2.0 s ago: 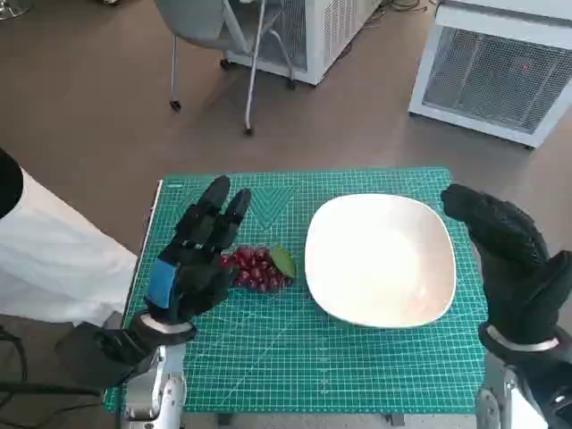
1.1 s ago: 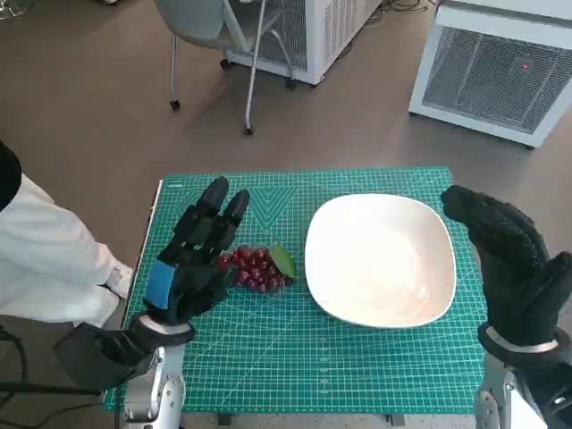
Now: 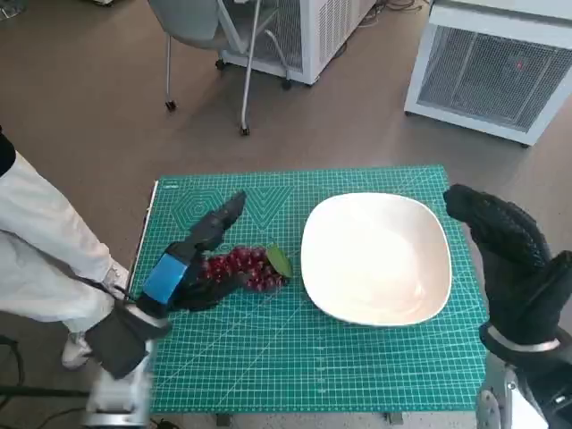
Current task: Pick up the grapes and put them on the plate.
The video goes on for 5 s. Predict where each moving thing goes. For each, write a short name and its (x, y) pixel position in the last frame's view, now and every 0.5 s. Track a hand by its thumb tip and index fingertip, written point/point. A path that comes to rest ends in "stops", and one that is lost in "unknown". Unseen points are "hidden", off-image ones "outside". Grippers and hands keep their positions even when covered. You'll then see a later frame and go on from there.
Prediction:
left robot hand: (245, 278)/(242, 194) (235, 279)/(242, 199) (248, 281)/(258, 212) (254, 284)/(267, 225) (255, 285)/(268, 232) (255, 283)/(270, 235) (256, 282)/(271, 234) (256, 281)/(272, 234) (254, 278)/(270, 234) (252, 274)/(268, 233) (252, 271)/(265, 236)

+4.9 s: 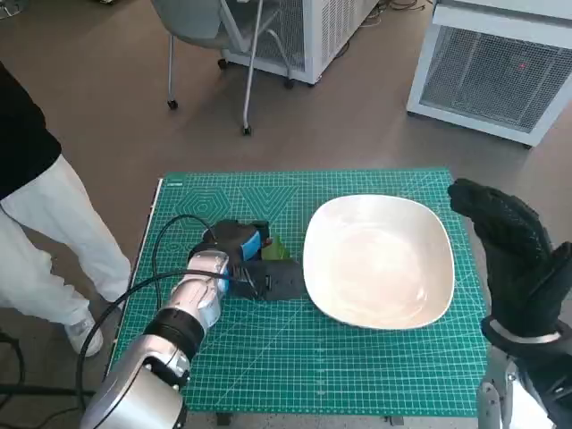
bunch of red grapes: (248, 260) (248, 259) (251, 249) (251, 232) (248, 223) (263, 229) (319, 238) (375, 242) (387, 244) (390, 245) (393, 250)
left robot hand: (252, 271)/(265, 236) (252, 270)/(265, 237) (255, 259)/(269, 223) (254, 247)/(270, 203) (246, 242)/(270, 189) (262, 249)/(286, 196) (320, 256)/(347, 201) (375, 259)/(403, 207) (387, 259)/(415, 208) (390, 258)/(417, 208) (384, 264)/(424, 212)
right robot hand in black glove: (568, 246)/(453, 188) (568, 246)/(452, 188) (565, 247)/(450, 188) (563, 245)/(449, 186) (562, 243)/(448, 185) (564, 242)/(449, 184) (569, 244)/(453, 183) (570, 253)/(463, 186) (570, 256)/(470, 188) (570, 258)/(475, 189) (570, 259)/(475, 189)

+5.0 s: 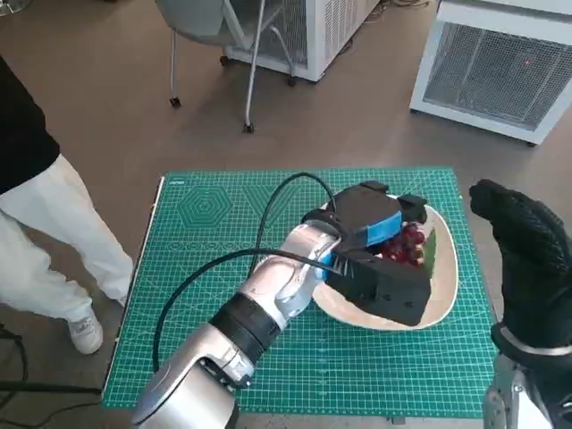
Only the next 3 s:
bunch of red grapes: (393, 250) (389, 261) (387, 265) stops
left robot hand: (384, 264)/(424, 212) (386, 257)/(423, 196) (376, 242)/(400, 169) (315, 228)/(317, 149) (231, 239)/(242, 157) (213, 243)/(222, 165) (223, 252)/(233, 172)
right robot hand in black glove: (570, 259)/(475, 189) (570, 259)/(470, 190) (570, 259)/(467, 190) (570, 258)/(466, 188) (570, 257)/(465, 187) (570, 253)/(460, 189) (564, 251)/(451, 187)

